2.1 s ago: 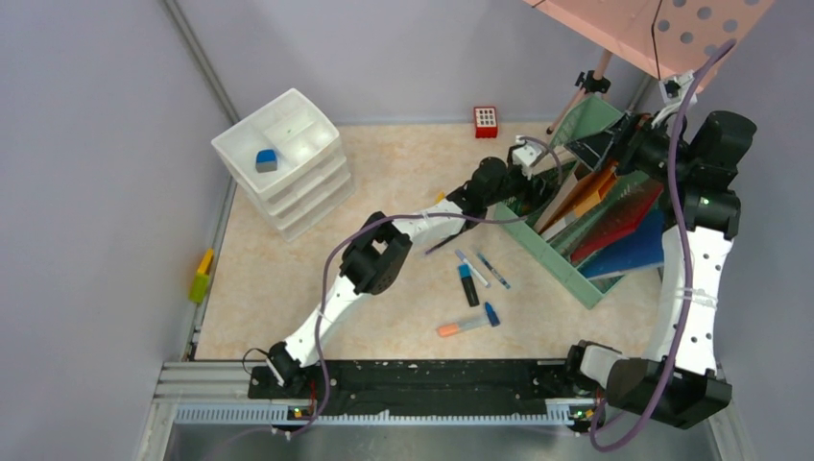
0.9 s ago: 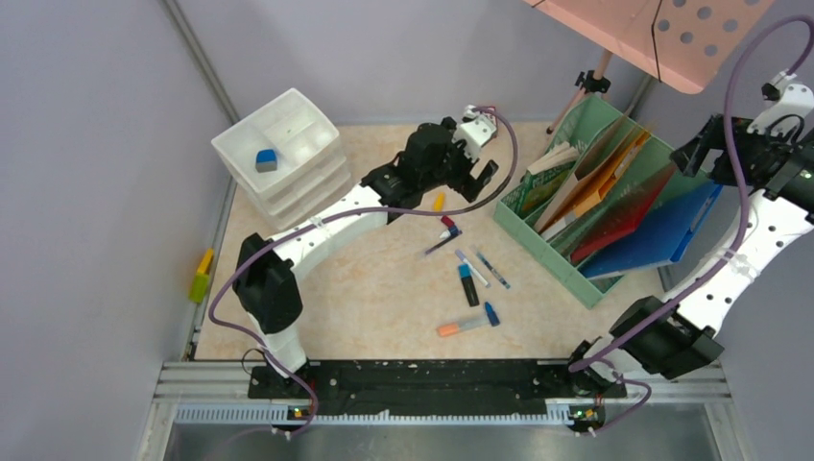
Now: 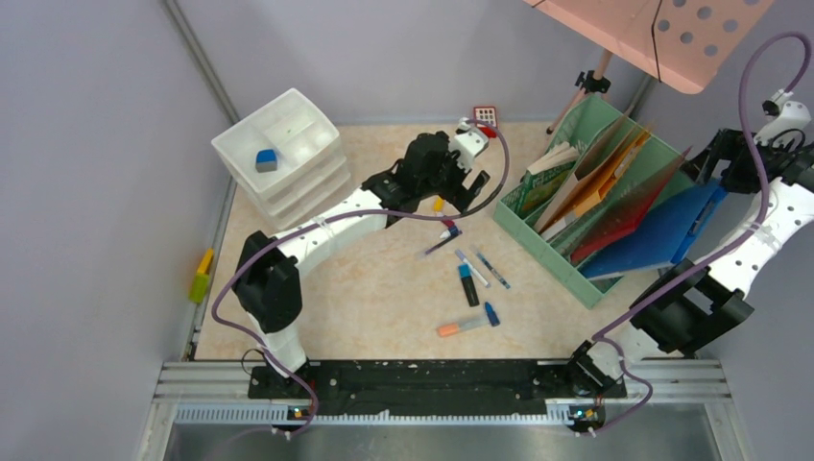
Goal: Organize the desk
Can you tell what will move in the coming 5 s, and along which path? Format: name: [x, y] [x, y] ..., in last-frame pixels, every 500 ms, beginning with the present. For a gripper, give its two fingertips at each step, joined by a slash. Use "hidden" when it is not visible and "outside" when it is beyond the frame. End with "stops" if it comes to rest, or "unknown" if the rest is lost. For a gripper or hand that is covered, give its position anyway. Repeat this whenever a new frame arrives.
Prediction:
robot's left gripper: [452, 166]/[479, 192] [451, 168]/[478, 193] [450, 168]/[477, 194] [455, 180]/[482, 202] [464, 216]/[491, 225] [472, 217]/[500, 224] [488, 217]/[515, 226] [487, 213]/[515, 224] [439, 142]/[472, 155] [340, 145]/[379, 163] [223, 154]/[272, 157]
robot's right gripper: [684, 168]/[722, 173] [686, 168]/[723, 172] [675, 182]/[709, 185] [652, 204]/[688, 206] [648, 205]/[686, 207] [650, 209]/[686, 212] [653, 218]/[692, 221] [677, 180]/[728, 180] [604, 134]/[647, 117] [485, 153]/[514, 122] [418, 177]/[440, 145]

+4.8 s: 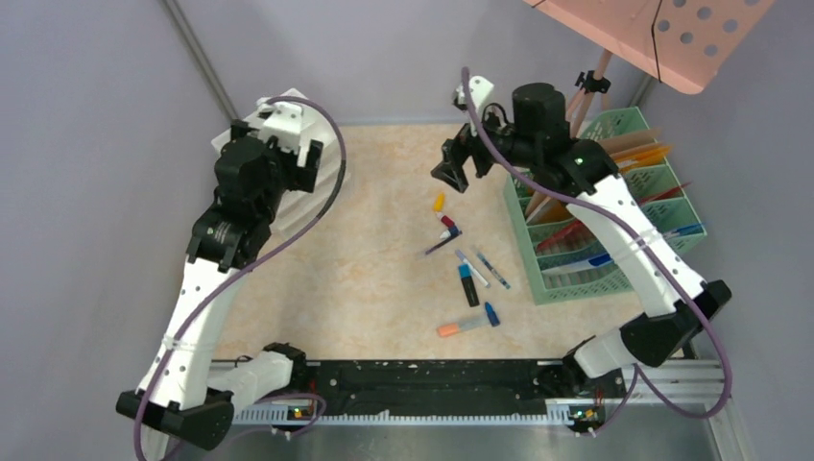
white drawer unit: [285, 163] [285, 163] [285, 163] [285, 163] [285, 163] [285, 163] [288, 164] [297, 167] [313, 174] [330, 180] [331, 182]
blue and grey eraser block: hidden hidden hidden [266, 160] [266, 160] [266, 160] [267, 160] [275, 163] [290, 168] [306, 173] [307, 172]
robot's left gripper: [260, 144]/[308, 156] [183, 166]/[232, 156] [200, 175]/[237, 155] [209, 171]/[242, 150] [226, 182]/[250, 166] [234, 178]/[250, 169] [244, 178]/[255, 172] [250, 177]/[256, 174] [266, 179]/[270, 178] [282, 181]/[286, 180] [283, 178]/[286, 177]
robot's right gripper: [432, 171]/[456, 139] [416, 192]/[437, 163] [416, 200]/[435, 171] [418, 202]/[438, 172] [421, 206]/[442, 176] [423, 207]/[443, 177] [422, 208]/[442, 179] [421, 210]/[441, 181] [408, 216]/[424, 189] [389, 223]/[400, 197] [378, 232]/[388, 205]

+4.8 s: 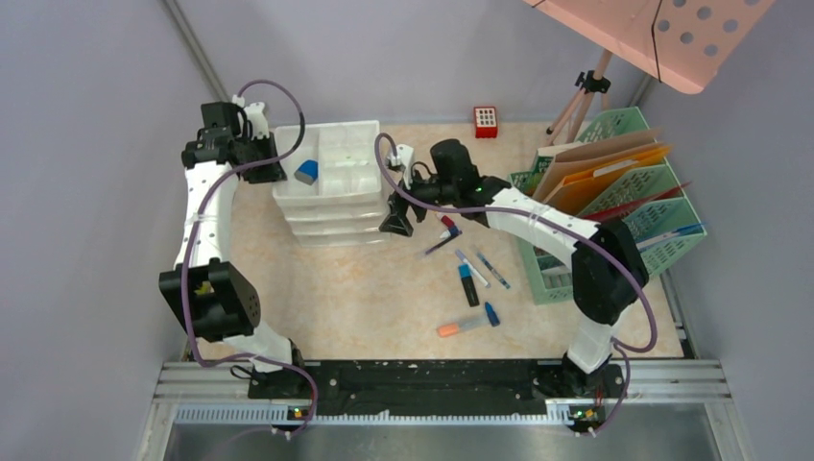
robot's right gripper: [380, 229]/[389, 202] [375, 231]/[385, 205] [374, 234]/[382, 210] [372, 248]/[376, 224] [377, 232]/[387, 206] [375, 236]/[383, 209] [375, 246]/[376, 222] [378, 235]/[381, 210] [382, 216]/[390, 192] [378, 215]/[384, 193] [379, 220]/[382, 203]

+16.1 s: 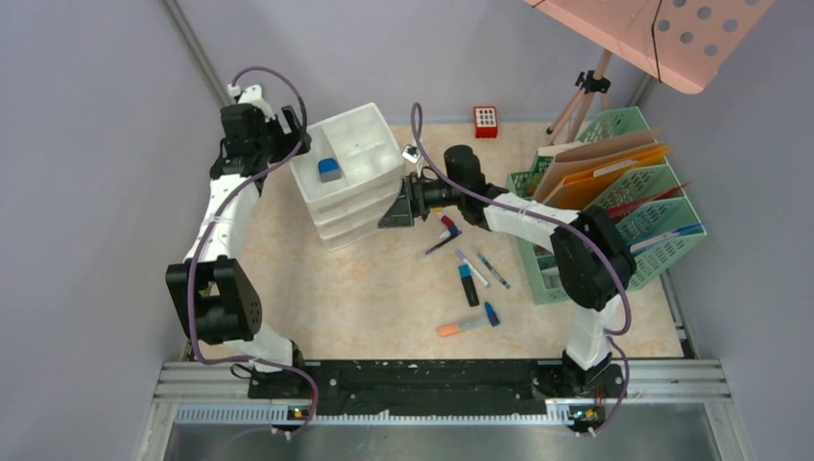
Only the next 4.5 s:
white drawer unit: [348, 174] [350, 178] [351, 182] [352, 185] [354, 189] stops
blue and grey eraser block: [329, 169] [331, 174] [333, 178] [335, 183] [337, 187] stops
robot's left gripper: [280, 145]/[309, 137] [292, 147]/[307, 145] [287, 166]/[302, 163] [284, 174]/[298, 169] [284, 183]/[298, 177] [287, 183]/[301, 176] [288, 181]/[302, 174] stops
robot's right gripper: [378, 225]/[385, 219] [378, 225]/[386, 219] [374, 215]/[383, 213] [369, 214]/[377, 215] [367, 218]/[374, 222] [369, 217]/[371, 224] [369, 216]/[370, 223] [373, 219]/[374, 225] [382, 225]/[384, 230] [390, 233]/[394, 234]

